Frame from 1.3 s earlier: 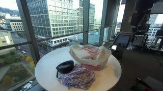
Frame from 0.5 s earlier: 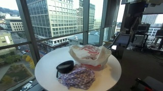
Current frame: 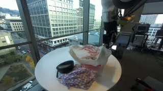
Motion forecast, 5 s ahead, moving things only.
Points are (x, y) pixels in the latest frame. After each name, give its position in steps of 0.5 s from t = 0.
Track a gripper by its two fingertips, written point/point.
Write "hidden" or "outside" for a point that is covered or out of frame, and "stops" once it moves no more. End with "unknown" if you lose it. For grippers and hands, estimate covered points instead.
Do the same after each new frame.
short black cable: (58, 72) (58, 72) (58, 72) (58, 72) (58, 72) (58, 72) (58, 72) (58, 72) (58, 72) (58, 72) (62, 72)
gripper: (114, 42)/(108, 47) (100, 48)/(95, 54) (100, 50)/(95, 55) (99, 63)/(96, 71) (91, 67)/(90, 77) (85, 65)/(84, 75) (83, 69)/(80, 78) (78, 61)/(71, 67) (76, 59)/(68, 62) (77, 63)/(68, 65) (75, 66)/(68, 67)

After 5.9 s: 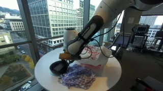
grey rectangular block: (59, 67) (58, 67) (58, 67) (58, 67) (58, 67) (58, 67) (60, 67) (60, 64) (59, 59) (69, 51) (81, 50)
short black cable: (61, 72) (61, 72) (61, 72) (61, 72) (61, 72) (61, 72) (62, 72) (60, 73) (56, 73) stops
gripper: (68, 65)/(67, 65) (67, 64)/(64, 63) (70, 65)/(62, 64) (67, 65)/(58, 63) (64, 62)/(55, 60) (65, 66)/(56, 65) (64, 69)/(57, 68) (63, 69)/(60, 69) (61, 61)/(60, 61) (72, 53)/(71, 54) (84, 53)/(83, 53)

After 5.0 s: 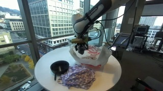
grey rectangular block: (81, 50) (82, 53) (83, 56) (83, 59) stops
short black cable: (56, 73) (56, 73) (56, 73) (56, 73) (56, 73) (56, 73) (56, 73) (55, 72) (55, 71) (53, 70) (54, 68)
gripper: (84, 53)/(83, 53) (89, 54)/(87, 54) (88, 54)/(82, 54) (82, 54)/(73, 56) (70, 57)/(61, 59) (67, 62)/(58, 62) (66, 67)/(57, 67) (65, 70)/(58, 69) (61, 71)/(58, 71) (59, 70)/(56, 70) (61, 62)/(57, 63)

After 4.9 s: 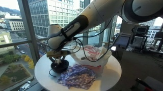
short black cable: (52, 69) (62, 65) (72, 61) (81, 57) (85, 58) (88, 58) hidden hidden hidden hidden hidden
gripper: (60, 64)/(57, 65) (64, 56)/(61, 56) (77, 51)/(74, 51) (86, 52)/(84, 51) (91, 56)/(88, 56) (94, 58)/(91, 58) (89, 57)/(82, 57) (82, 55)/(72, 57) (74, 57)/(65, 58) (72, 61)/(63, 62) (71, 63)/(63, 65)

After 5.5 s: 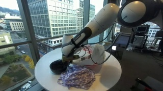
black bowl: (59, 67) (54, 68) (50, 65) (52, 59) (63, 55) (72, 55) (81, 56) (89, 57) (89, 57) hidden hidden
gripper: (68, 66)/(62, 68) (63, 67)/(62, 67) (60, 64)/(59, 64) (63, 59)/(62, 59) (72, 56)/(72, 56) (82, 59)/(81, 59) (88, 59)/(87, 58) (95, 61)/(95, 61) (96, 59)/(93, 58) (90, 58)/(81, 55) (84, 70)/(73, 69)

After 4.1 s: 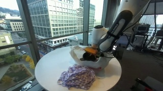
purple patterned cloth: (77, 77) (77, 77) (77, 77) (77, 78) (77, 79) (76, 79) (74, 77) (73, 69) (80, 52) (88, 35) (90, 28)
gripper: (95, 59)/(91, 58) (88, 59)/(78, 56) (85, 75)/(74, 74) (85, 73)/(75, 74) (83, 76)/(75, 78) (77, 77)/(75, 78) (75, 70)/(74, 70) (76, 53)/(75, 52) (84, 28)/(82, 27) (90, 17)/(89, 16) (92, 11)/(91, 10)

